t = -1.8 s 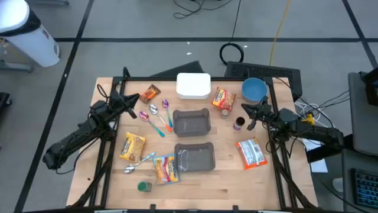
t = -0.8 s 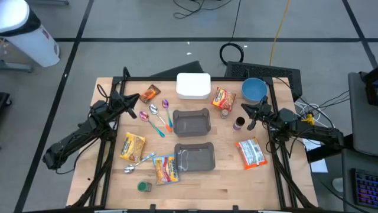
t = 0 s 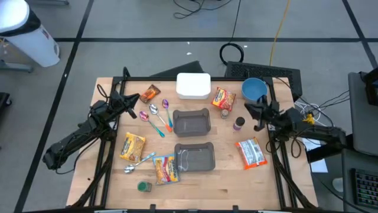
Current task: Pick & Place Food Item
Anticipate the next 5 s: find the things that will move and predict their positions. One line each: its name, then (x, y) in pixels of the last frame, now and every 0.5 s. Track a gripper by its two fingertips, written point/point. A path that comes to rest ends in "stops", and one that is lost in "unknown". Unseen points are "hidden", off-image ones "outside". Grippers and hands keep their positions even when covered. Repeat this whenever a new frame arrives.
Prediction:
robot's left gripper: (140, 94)/(141, 95) (140, 94)/(141, 95) (139, 92)/(139, 93) (136, 89)/(136, 89) (134, 85)/(136, 87) (152, 70)/(158, 74) (148, 85)/(153, 90) (146, 104)/(151, 108) (147, 102)/(153, 105) (147, 106)/(153, 109) (151, 106)/(156, 109)
robot's right gripper: (242, 107)/(242, 107) (223, 94)/(223, 94) (203, 92)/(203, 92) (202, 92)/(202, 92) (202, 93)/(202, 93) (204, 90)/(205, 87) (203, 94)/(204, 89) (202, 98)/(203, 93) stops

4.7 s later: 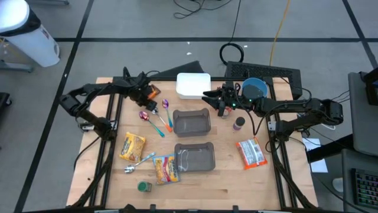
orange-handled spoon: (160, 117) (160, 117) (162, 118) (163, 119) (158, 104) (166, 90) (176, 90) (179, 92) (180, 92) (181, 92) (182, 89)
robot's left gripper: (149, 106)/(154, 109) (151, 106)/(156, 109) (153, 107)/(154, 107) (156, 106)/(156, 106) (150, 88)/(150, 88) (154, 71)/(154, 71) (166, 72)/(166, 73) (169, 75)/(169, 75) (170, 74)/(170, 74) (169, 73)/(170, 75) (168, 61)/(172, 68)
robot's right gripper: (202, 97)/(203, 93) (202, 98)/(203, 94) (202, 98)/(203, 94) (202, 98)/(203, 94) (203, 94)/(204, 90) (195, 86)/(196, 80) (179, 92)/(180, 88) (176, 93)/(177, 89) (177, 93)/(177, 93) stops

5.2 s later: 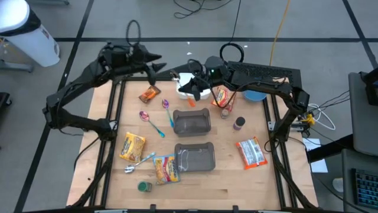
orange-handled spoon: (182, 88) (191, 60) (191, 54) (189, 63) (189, 67) (191, 73) (191, 80) (192, 85) (193, 89) stops
robot's left gripper: (161, 56)/(165, 63) (146, 63)/(150, 70) (158, 75)/(160, 80) (167, 82)/(168, 87) stops
robot's right gripper: (179, 89)/(179, 89) (188, 62)/(188, 62) (188, 56)/(188, 56) (187, 67)/(187, 67) (188, 68)/(188, 68) (190, 76)/(190, 76) (190, 82)/(190, 82) (192, 88)/(192, 88) (192, 92)/(192, 92) stops

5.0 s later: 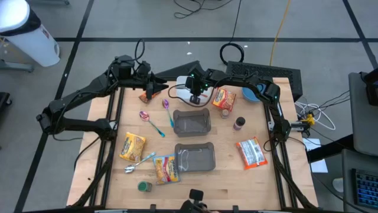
robot's left gripper: (167, 82)/(168, 86) (167, 82)/(168, 86) (167, 81)/(168, 86) (167, 81)/(168, 86) (167, 81)/(168, 86) (167, 81)/(168, 86) (167, 82)/(168, 86) (165, 84)/(169, 87) (176, 89)/(181, 91) (182, 91)/(187, 93) (178, 91)/(183, 93)
robot's right gripper: (190, 92)/(190, 92) (193, 88)/(193, 88) (192, 92)/(192, 92) (191, 93)/(192, 93) (189, 95)/(191, 92) (185, 91)/(188, 88) (180, 87)/(184, 84) (182, 79)/(184, 77) (202, 67)/(203, 67) (213, 75)/(213, 75) (213, 75)/(213, 75)

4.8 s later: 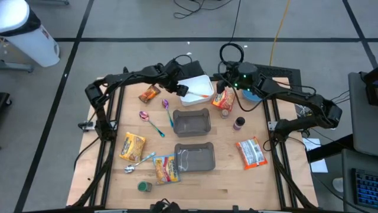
robot's left gripper: (179, 92)/(184, 94) (174, 90)/(180, 92) (174, 88)/(180, 90) (173, 86)/(179, 89) (174, 88)/(180, 90) (171, 88)/(177, 90) (177, 76)/(182, 80) (159, 75)/(164, 80) (139, 97)/(144, 101) (134, 117)/(140, 120) (136, 122)/(140, 127)
robot's right gripper: (213, 75)/(213, 75) (213, 75)/(213, 75) (213, 72)/(213, 72) (213, 72)/(213, 72) (213, 72)/(213, 72) (213, 72)/(213, 72) (213, 72)/(213, 72) (213, 72)/(213, 72) (213, 73)/(213, 73) (206, 79)/(208, 78) (191, 97)/(194, 94)

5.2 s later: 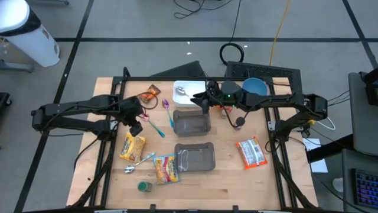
yellow snack bag: (133, 147) (133, 147) (133, 147) (133, 147) (133, 148) (131, 148) (135, 145) (146, 128) (155, 110) (168, 111) (164, 116)
robot's left gripper: (138, 124)/(142, 130) (140, 132)/(143, 137) (139, 135)/(143, 140) (140, 136)/(144, 141) (140, 139)/(143, 145) (141, 144)/(141, 145) (144, 142)/(144, 142) (150, 118)/(150, 118) (155, 100)/(155, 100) (163, 104)/(163, 104) (161, 114)/(161, 114)

